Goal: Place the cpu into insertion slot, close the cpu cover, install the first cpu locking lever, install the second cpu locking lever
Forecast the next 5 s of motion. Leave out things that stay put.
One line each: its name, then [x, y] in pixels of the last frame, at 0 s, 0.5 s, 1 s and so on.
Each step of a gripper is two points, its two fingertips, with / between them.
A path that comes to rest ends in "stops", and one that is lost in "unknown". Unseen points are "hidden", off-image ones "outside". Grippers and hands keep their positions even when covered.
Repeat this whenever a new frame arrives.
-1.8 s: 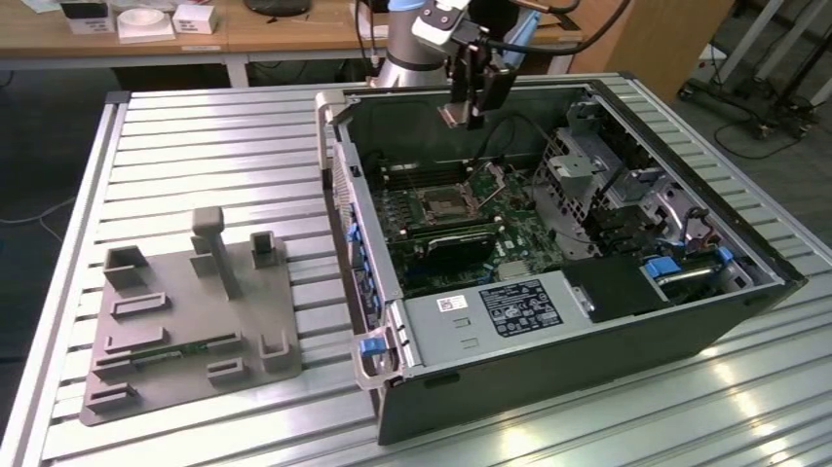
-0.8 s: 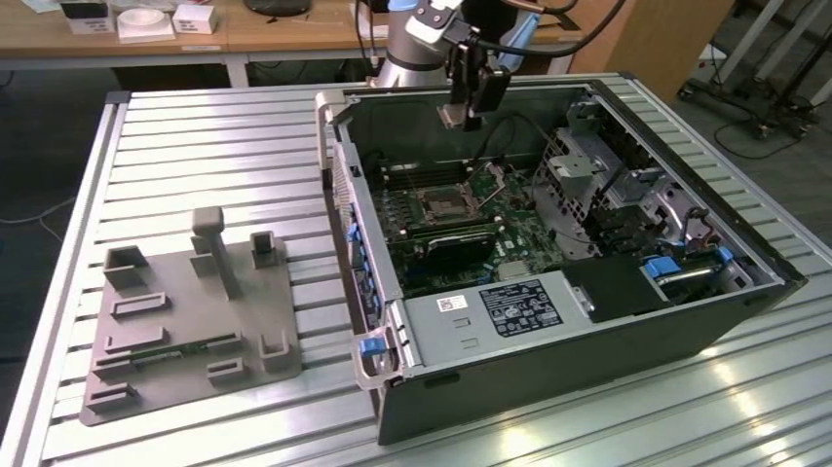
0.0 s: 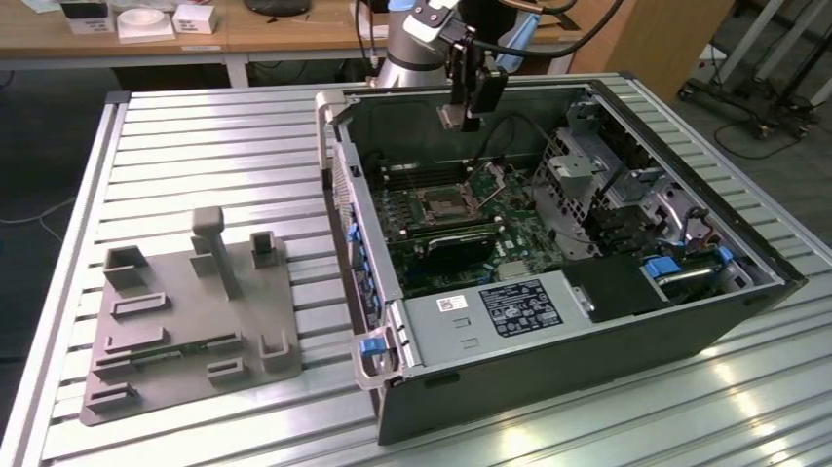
gripper: [469, 138]/[460, 116] [469, 138]/[460, 116] [469, 138]/[460, 116] [468, 139]/[458, 117] [466, 142]/[456, 120] [465, 145]/[455, 124] [465, 148]/[453, 126] stops

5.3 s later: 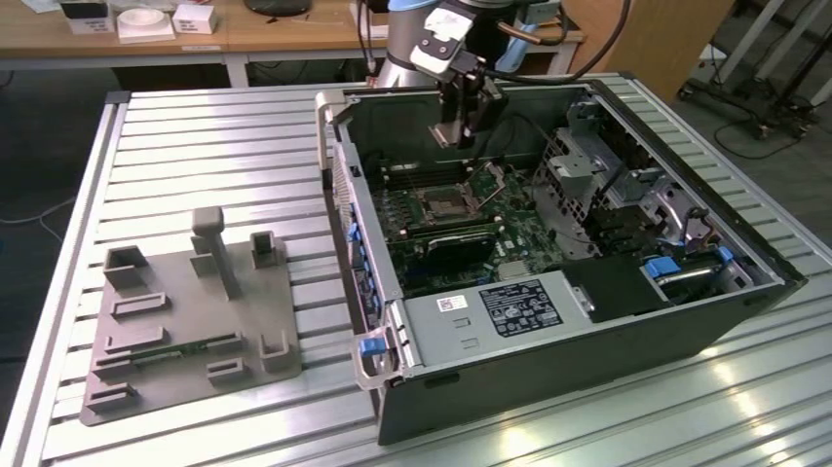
silver CPU chip: [450, 132] [449, 136] [449, 137] [449, 137] [449, 137] [449, 138] [448, 140] [447, 145] [445, 150] stops
gripper: [465, 153]/[450, 132] [464, 157]/[450, 136] [463, 158]/[451, 137] [463, 158]/[451, 137] [463, 159]/[451, 137] [463, 159]/[451, 137] [462, 161]/[450, 140] [461, 166]/[449, 145] stops

